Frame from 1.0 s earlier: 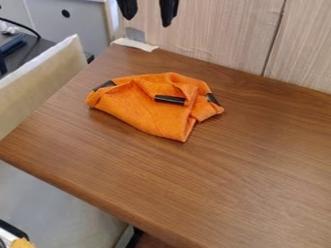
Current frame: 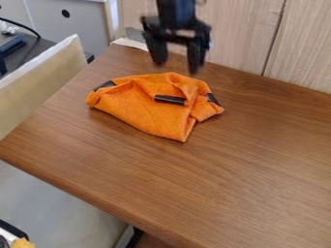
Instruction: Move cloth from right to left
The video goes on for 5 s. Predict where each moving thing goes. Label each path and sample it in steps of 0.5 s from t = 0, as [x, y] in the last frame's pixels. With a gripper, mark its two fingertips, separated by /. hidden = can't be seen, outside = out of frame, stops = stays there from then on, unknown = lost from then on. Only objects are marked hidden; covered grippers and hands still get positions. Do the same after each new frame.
orange cloth: [155, 104] [155, 104] [155, 104] [155, 105] [155, 104] [155, 103] [155, 106] [152, 115] [149, 123] stops
black robot gripper: [160, 64]/[194, 72] [167, 76]/[193, 83] [174, 88]/[191, 93] [181, 101]/[189, 103] [184, 96]/[190, 98] [184, 87]/[191, 88] [175, 101]/[183, 103] [162, 147]/[170, 149] [153, 188]/[161, 192] [149, 178]/[178, 193] [152, 158]/[189, 183]

